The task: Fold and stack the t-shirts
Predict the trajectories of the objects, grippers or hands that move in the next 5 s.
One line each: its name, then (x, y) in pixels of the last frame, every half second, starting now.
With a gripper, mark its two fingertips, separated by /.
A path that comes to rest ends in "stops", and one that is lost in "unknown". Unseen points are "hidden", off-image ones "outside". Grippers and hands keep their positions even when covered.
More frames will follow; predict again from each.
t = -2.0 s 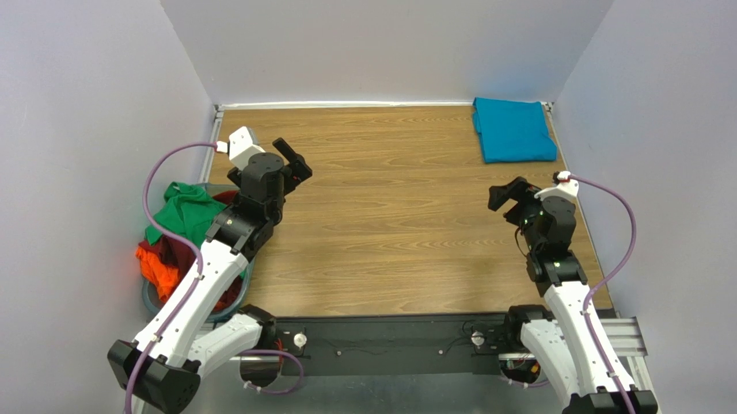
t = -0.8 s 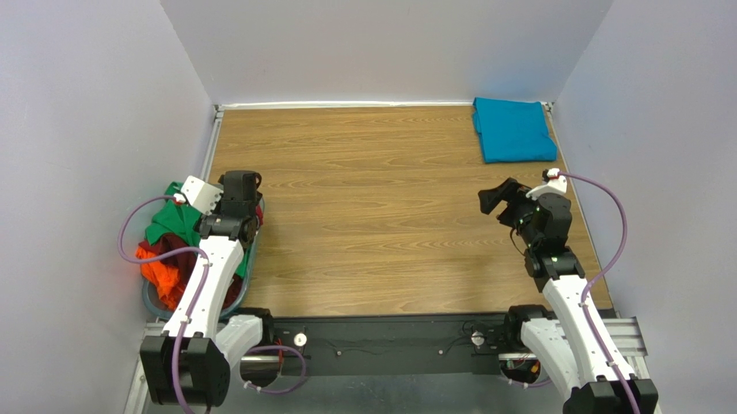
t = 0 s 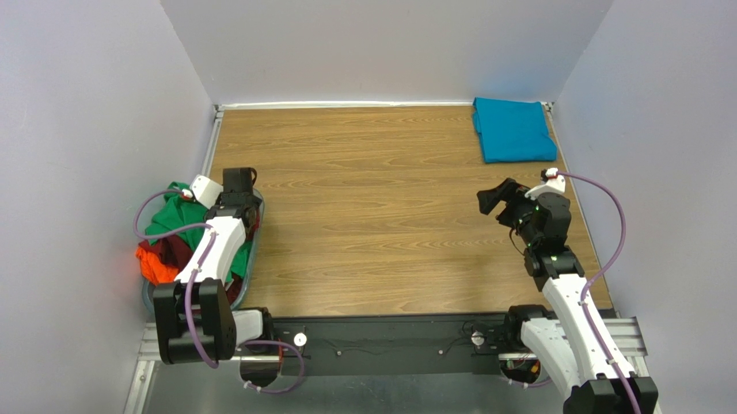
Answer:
red t-shirt: (214, 236) (214, 236) (217, 224) (202, 209) (193, 196) (196, 187) (204, 173) (251, 148) (341, 157) (363, 210) (363, 210)
green t-shirt: (198, 228) (198, 228) (198, 230) (196, 241) (196, 241) (198, 266) (181, 309) stops
left gripper: (252, 208)/(235, 212) (244, 207)/(237, 208) (228, 173)/(222, 176) (194, 138)/(187, 140) (180, 115)/(173, 117) (158, 75)/(151, 77) (164, 36)/(157, 38) (234, 17)/(227, 20) (341, 59)/(329, 62) (357, 145)/(327, 148) (278, 203)/(247, 206)

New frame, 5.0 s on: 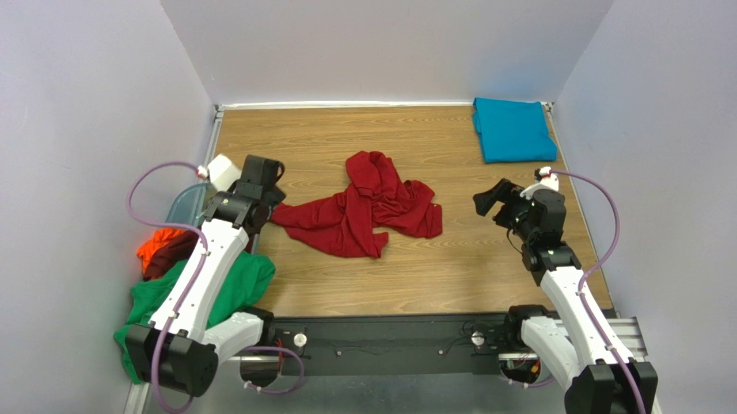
green t-shirt: (184, 314) (184, 314) (184, 314) (184, 314) (192, 302) (196, 241) (192, 214) (201, 208) (225, 217) (221, 219) (228, 214)
left gripper: (280, 201)/(249, 205) (248, 232)/(219, 232) (249, 245)/(227, 245) (243, 253)/(236, 253) (239, 232)/(232, 232) (206, 161)/(199, 163) (181, 148)/(174, 150) (189, 155)/(160, 167) (236, 164)/(164, 194) (313, 130)/(272, 152) (391, 242)/(371, 246)
right gripper: (478, 213)/(496, 222) (476, 213)/(494, 222) (476, 213)/(494, 222) (478, 212)/(496, 221) (479, 212)/(496, 221) (479, 212)/(496, 221) (479, 212)/(496, 221) (479, 212)/(496, 221) (478, 212)/(496, 221) (469, 212)/(490, 222) (462, 215)/(484, 226)

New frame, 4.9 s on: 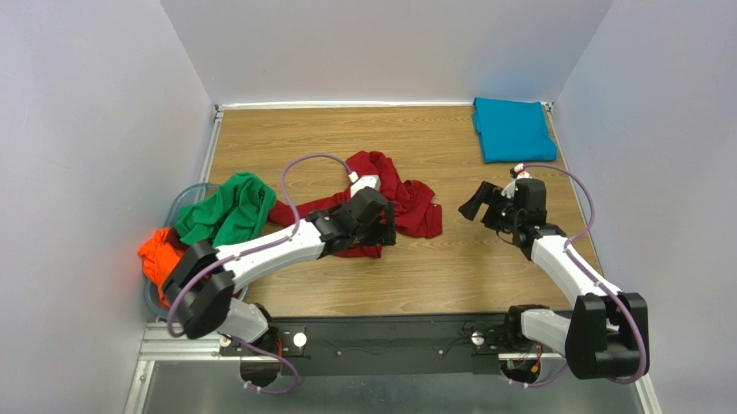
red t-shirt: (363, 210) (363, 210) (363, 208) (362, 204) (357, 175) (371, 159) (386, 189) (383, 219) (378, 219) stops
left gripper: (391, 240)/(371, 245) (386, 251)/(372, 252) (374, 238)/(370, 240) (339, 220)/(334, 222) (276, 149)/(270, 151) (218, 112)/(211, 114) (260, 115)/(254, 116) (337, 141)/(320, 143) (364, 207)/(335, 211) (375, 277)/(351, 281) (372, 282)/(359, 285)
right gripper: (463, 215)/(485, 225) (458, 219)/(481, 228) (422, 228)/(442, 232) (433, 225)/(438, 228) (488, 157)/(492, 160) (570, 115)/(575, 118) (548, 138)/(553, 141) (480, 185)/(484, 189) (475, 210)/(480, 213) stops

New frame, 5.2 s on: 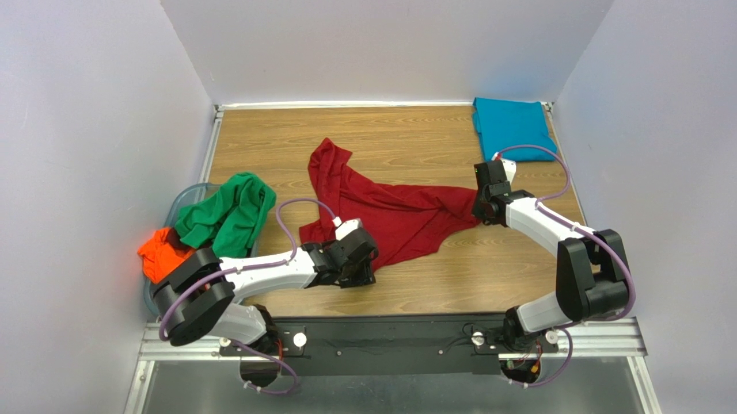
red t-shirt: (377, 216) (377, 216) (379, 215) (387, 200) (373, 137) (411, 151) (448, 191) (400, 219) (404, 225) stops
left gripper: (370, 282)/(362, 284) (365, 276)/(359, 278) (355, 235)/(350, 237) (313, 145)/(307, 146) (212, 75)/(205, 76) (182, 68)/(174, 68) (241, 90)/(233, 91) (328, 120)/(313, 120) (338, 132)/(289, 130) (356, 180)/(322, 182) (350, 208)/(321, 211)
right gripper: (477, 215)/(481, 219) (477, 215)/(481, 219) (478, 201)/(482, 205) (499, 144)/(503, 148) (584, 64)/(592, 66) (692, 44)/(701, 45) (633, 66)/(641, 68) (469, 115)/(476, 118) (448, 139)/(468, 144) (445, 167)/(466, 173) (449, 193)/(470, 200)

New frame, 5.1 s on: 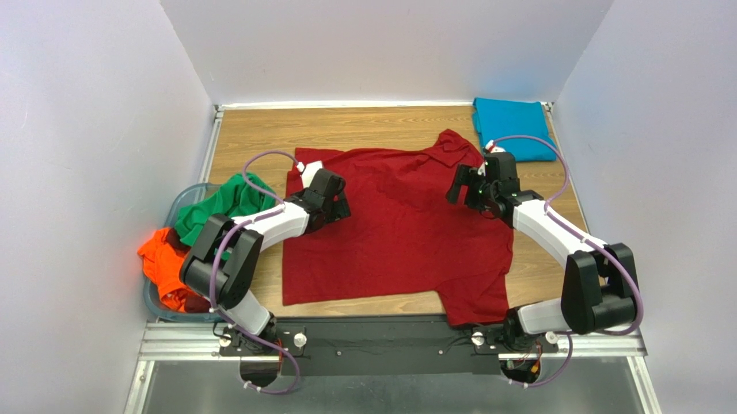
red t-shirt: (404, 225) (402, 225) (396, 233) (394, 241) (394, 241) (394, 241) (395, 241) stops
right gripper: (450, 200)/(471, 207) (448, 219)/(469, 224) (448, 237)/(471, 245) (449, 219)/(471, 227) (444, 183)/(460, 190) (443, 174)/(453, 178) (443, 165)/(449, 167) (429, 146)/(435, 148) (414, 131)/(428, 134) (421, 133)/(438, 138) (432, 138)/(448, 144)

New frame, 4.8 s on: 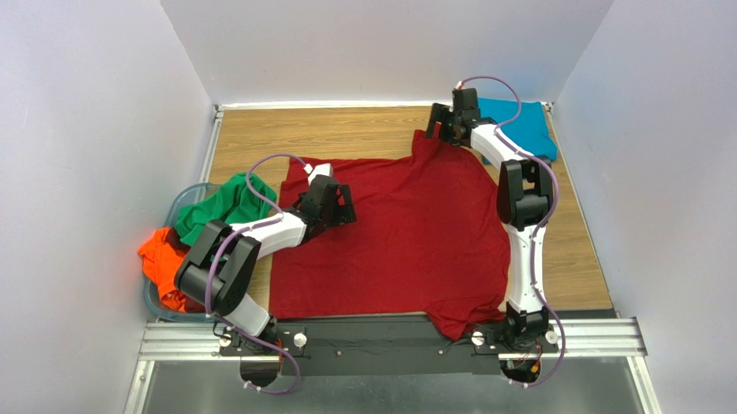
red t-shirt: (398, 238) (398, 237) (398, 237) (398, 237) (398, 237) (398, 237) (398, 237) (400, 227) (400, 212) stops
left gripper: (354, 221)/(326, 224) (352, 222)/(325, 225) (350, 225)/(322, 229) (350, 218)/(321, 221) (345, 169)/(310, 172) (343, 159)/(321, 162) (347, 154)/(332, 159) (351, 139)/(336, 146) (340, 120)/(319, 131) (338, 104)/(299, 112) (354, 139)/(306, 145)
right gripper: (428, 136)/(444, 141) (436, 141)/(453, 147) (444, 145)/(459, 152) (447, 150)/(462, 156) (435, 146)/(453, 150) (423, 155)/(440, 156) (421, 153)/(439, 154) (421, 145)/(438, 145) (425, 130)/(441, 131) (428, 124)/(446, 125) (423, 155)/(447, 158)

